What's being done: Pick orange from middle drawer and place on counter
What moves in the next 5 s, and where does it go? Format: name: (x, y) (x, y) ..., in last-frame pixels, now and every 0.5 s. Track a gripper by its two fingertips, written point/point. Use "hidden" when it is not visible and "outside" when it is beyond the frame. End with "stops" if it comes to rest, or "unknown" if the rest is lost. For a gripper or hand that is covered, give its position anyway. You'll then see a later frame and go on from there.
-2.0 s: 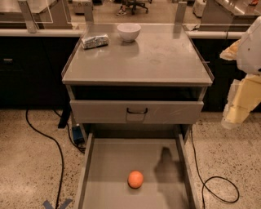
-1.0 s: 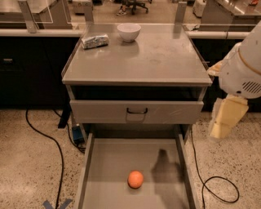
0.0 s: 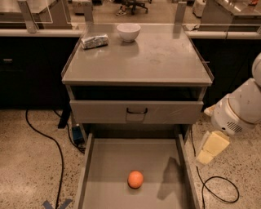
robot gripper with yellow fingers: (199, 165)/(205, 111) (185, 175)/(195, 121) (172, 185)/(184, 131) (169, 186)/(181, 133) (159, 189)/(172, 136) (151, 196)/(164, 145) (148, 206)/(161, 154) (147, 207)/(160, 158) (146, 207)/(159, 162) (139, 202)/(151, 160) (133, 199)/(144, 161)

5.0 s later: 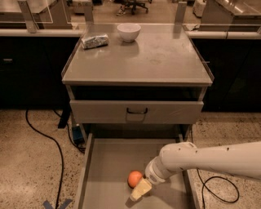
orange: (135, 179) (135, 179) (135, 179) (135, 179) (135, 179) (132, 181) (128, 185) (127, 183) (127, 181) (126, 179) (125, 171)
robot gripper with yellow fingers: (133, 199)/(144, 161) (130, 200)/(142, 163) (128, 200)/(139, 165) (124, 202)/(136, 167) (120, 204)/(133, 171) (122, 200)/(131, 174) (125, 196)/(129, 179) (124, 194)/(129, 177) (124, 192)/(128, 175) (123, 190)/(128, 173) (123, 183)/(127, 165)

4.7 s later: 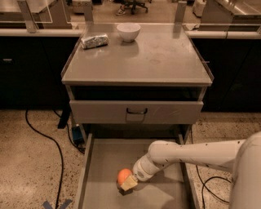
orange: (125, 177) (125, 168) (125, 155) (125, 140) (125, 125) (126, 115) (123, 106) (121, 91) (122, 75) (122, 59) (123, 56)
robot gripper with yellow fingers: (123, 189)/(128, 171) (123, 180)/(127, 162) (123, 167)/(128, 149) (124, 152)/(128, 134) (124, 137)/(129, 118) (125, 127)/(130, 108) (123, 118)/(127, 98) (120, 104)/(125, 84) (121, 88)/(126, 68) (122, 72)/(127, 52) (122, 68)/(126, 49)

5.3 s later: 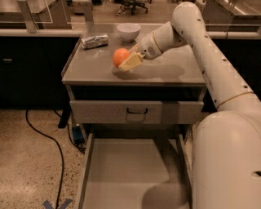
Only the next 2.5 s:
orange: (122, 58) (123, 63) stops
robot gripper with yellow fingers: (121, 69)/(126, 52) (121, 73)/(126, 57) (121, 74)/(126, 58) (122, 74)/(126, 58) (122, 74)/(126, 58) (121, 77)/(128, 53)

